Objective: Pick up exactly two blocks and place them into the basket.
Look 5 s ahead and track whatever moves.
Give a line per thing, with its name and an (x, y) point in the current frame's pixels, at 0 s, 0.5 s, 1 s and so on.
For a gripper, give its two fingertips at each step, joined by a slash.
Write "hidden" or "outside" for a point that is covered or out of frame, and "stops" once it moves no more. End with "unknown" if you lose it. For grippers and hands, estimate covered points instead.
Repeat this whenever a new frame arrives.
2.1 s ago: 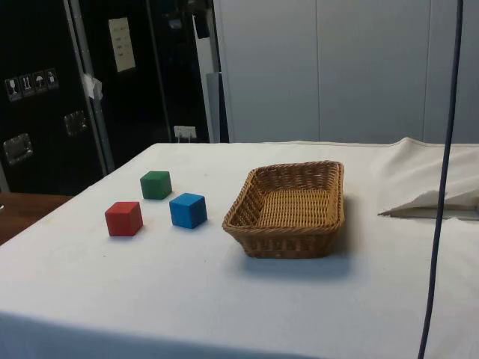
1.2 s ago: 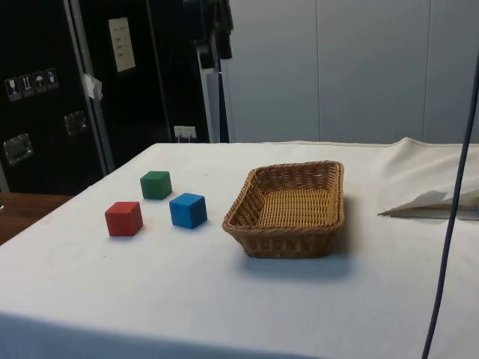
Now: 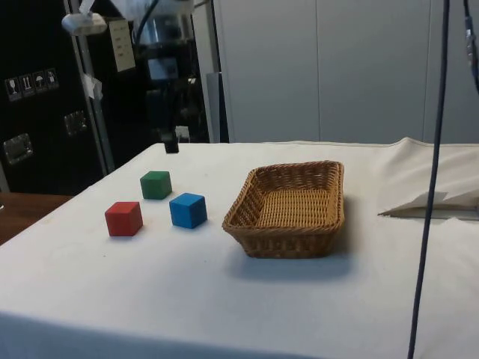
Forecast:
blue cube: (188, 210) (188, 210) (188, 210) (188, 210) (187, 210) (188, 204) (193, 185) (201, 159) (215, 136) (236, 139) (258, 159)
robot gripper: (172, 151)/(195, 136) (173, 180)/(195, 162) (179, 203)/(199, 182) (180, 219)/(200, 197) (182, 223)/(196, 204) (187, 216)/(197, 201) (191, 197)/(201, 182) (197, 172)/(207, 157) (213, 148)/(221, 134) (234, 152)/(241, 138) (257, 173)/(263, 156)

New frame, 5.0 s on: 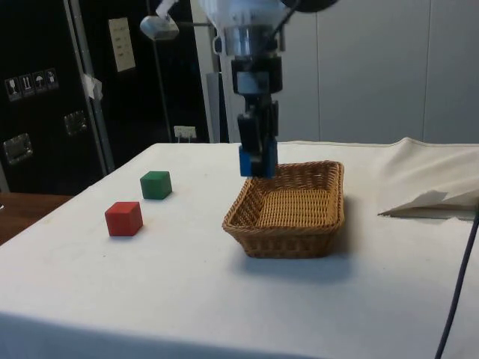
blue cube: (258, 159) (271, 185) (277, 205) (280, 209) (281, 211) (284, 218) stops
robot gripper: (257, 173)/(263, 156) (273, 200)/(275, 182) (279, 219)/(281, 200) (282, 224)/(283, 205) (283, 224)/(284, 204) (279, 219)/(283, 193) (268, 198)/(273, 175) (236, 183)/(246, 163) (197, 188)/(212, 167) (169, 195)/(187, 173) (156, 200)/(175, 177)

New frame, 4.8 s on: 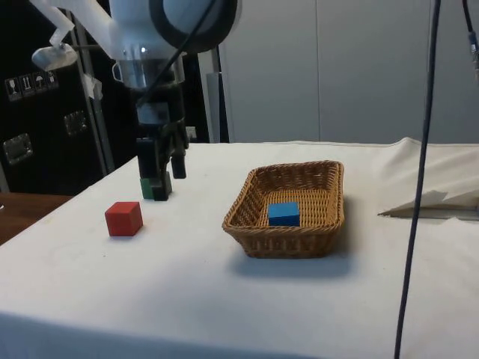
red cube: (124, 218) (124, 218) (124, 218) (124, 218) (124, 218) (125, 218) (127, 216) (130, 204) (135, 179) (150, 153) (168, 133)
robot gripper: (161, 199)/(180, 177) (150, 201)/(169, 179) (123, 206)/(145, 183) (110, 209)/(133, 186) (103, 214)/(126, 190) (107, 220)/(128, 196) (111, 223)/(128, 202) (115, 212)/(126, 195) (120, 186)/(131, 171) (134, 159)/(147, 146) (150, 140)/(164, 126)

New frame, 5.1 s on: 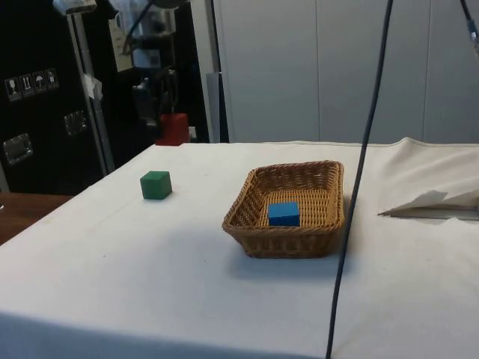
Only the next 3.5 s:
red cube: (171, 129) (195, 122) (224, 125) (248, 146) (271, 170) (280, 184) (281, 191) (281, 192)
robot gripper: (153, 136)/(168, 123) (180, 128)/(192, 116) (210, 131)/(220, 118) (235, 152)/(244, 138) (260, 178)/(266, 162) (270, 193)/(275, 176) (272, 202)/(277, 181) (261, 183)/(269, 164)

